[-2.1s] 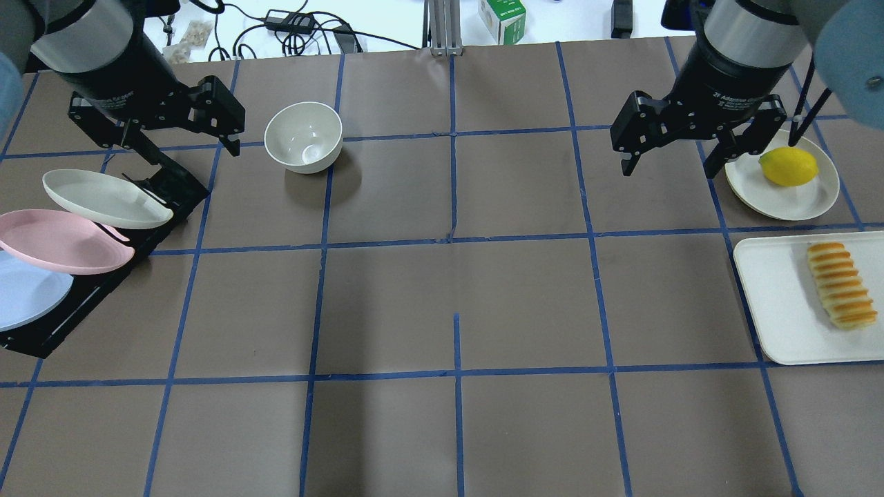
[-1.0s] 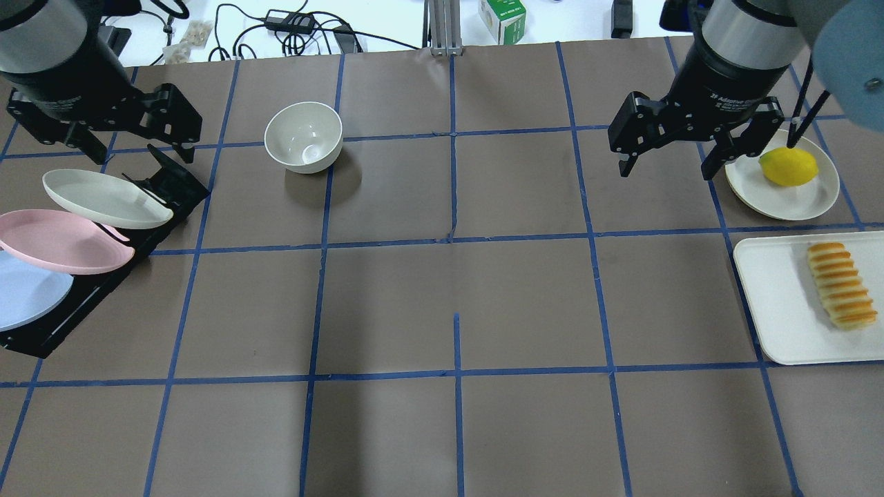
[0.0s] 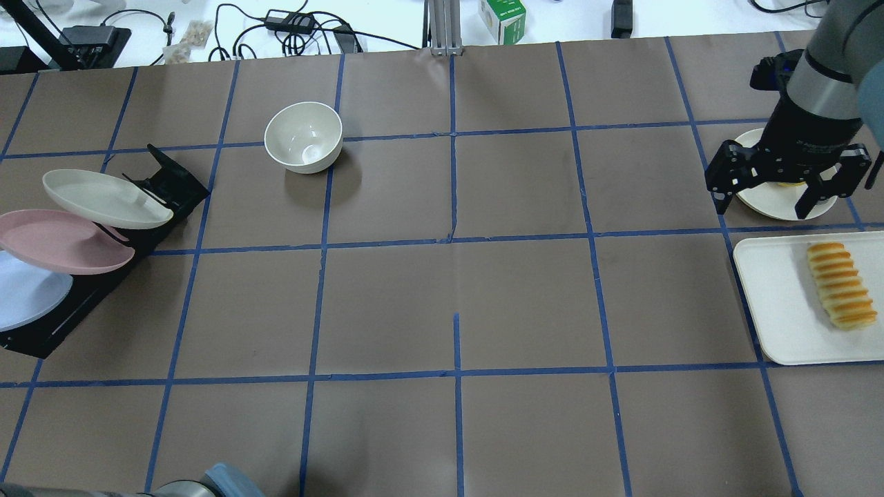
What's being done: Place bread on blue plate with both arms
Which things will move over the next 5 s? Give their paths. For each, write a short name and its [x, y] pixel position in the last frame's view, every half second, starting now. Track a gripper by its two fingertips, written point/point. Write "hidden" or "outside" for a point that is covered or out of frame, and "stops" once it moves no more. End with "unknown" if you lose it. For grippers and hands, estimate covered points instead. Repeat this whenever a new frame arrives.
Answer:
blue plate: [11, 290] [11, 290] [11, 290] [11, 290] [12, 291] [13, 292] [14, 295] [14, 304] [7, 300] [4, 300] [36, 279]
ridged golden bread: [841, 284] [841, 284] [841, 284] [841, 284] [841, 284] [841, 284] [841, 285] [841, 287] [846, 282] [838, 269] [820, 256]
robot's right gripper: [721, 210]/[795, 214] [783, 221]/[853, 221] [830, 237]/outside [834, 249]/outside [823, 259]/[879, 262] [812, 272]/[866, 276] [805, 282]/[857, 286] [810, 286]/[856, 289] [830, 284]/[840, 285] [827, 265]/[838, 265] [786, 244]/[794, 244]

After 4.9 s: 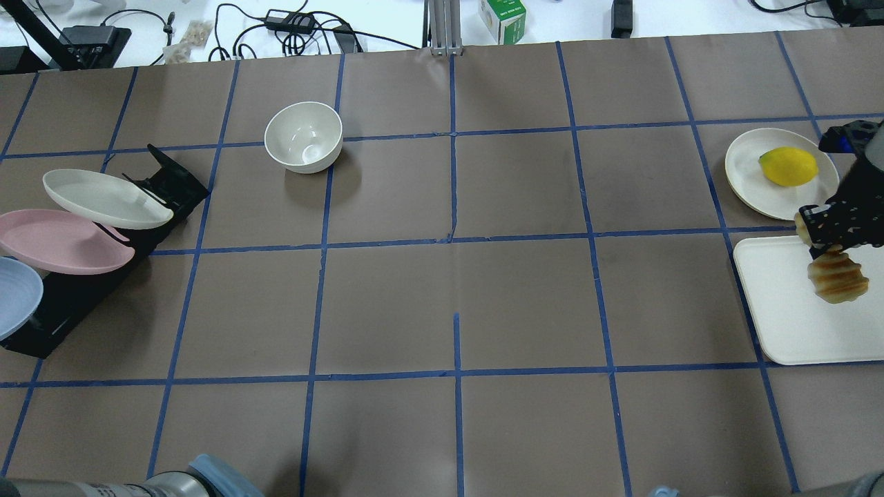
blue plate: [1, 300] [134, 220] [231, 189] [337, 197] [419, 239] [444, 257] [449, 261] [453, 266] stops
ridged golden bread: [831, 258] [786, 248] [749, 243] [701, 242] [653, 246] [636, 244] [607, 234] [565, 230] [530, 228] [500, 238] [472, 254]
robot's left gripper: outside [56, 217]/[56, 217] [221, 181]/[221, 181] [322, 211]/[322, 211] [373, 248]/[373, 248] [391, 270]/[391, 270] [397, 270]/[397, 270] [403, 274]/[407, 272] [353, 246]/[393, 228] [256, 215]/[310, 205] [173, 184]/[244, 180]
robot's right gripper: [797, 248]/[804, 248] [766, 239]/[774, 239] [724, 234]/[732, 234] [667, 234]/[674, 234] [633, 236]/[640, 236] [621, 234]/[628, 234] [594, 221]/[601, 221] [550, 214]/[557, 214] [519, 214]/[526, 215] [475, 225]/[481, 225] [451, 247]/[457, 247]

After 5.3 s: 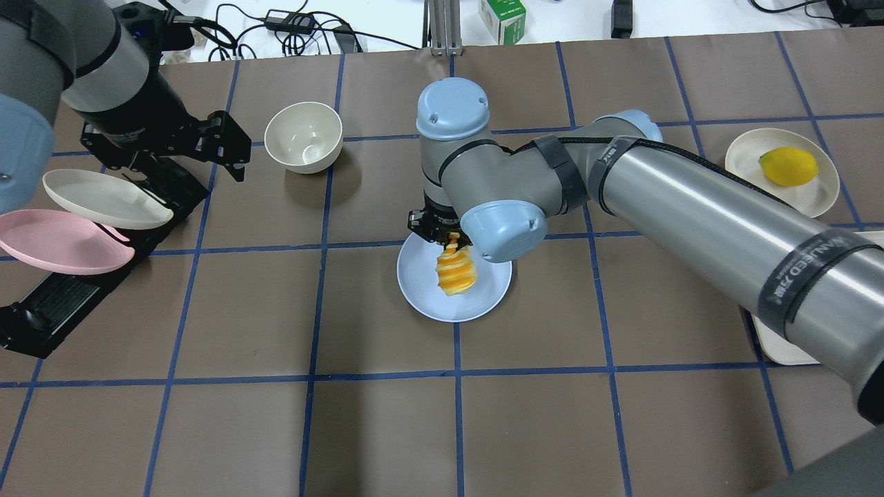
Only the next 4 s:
robot's left gripper: [165, 165]/[238, 161] [161, 141]/[236, 136] [162, 157]/[238, 151] [162, 165]/[238, 159] [162, 165]/[238, 158] [161, 157]/[236, 149] stops
robot's right gripper: [445, 257]/[451, 257] [444, 267]/[452, 267] [430, 262]/[466, 263] [430, 232]/[483, 236] [494, 192]/[553, 193] [589, 167]/[655, 177] [603, 182]/[674, 193] [614, 190]/[688, 201] [614, 182]/[690, 194]

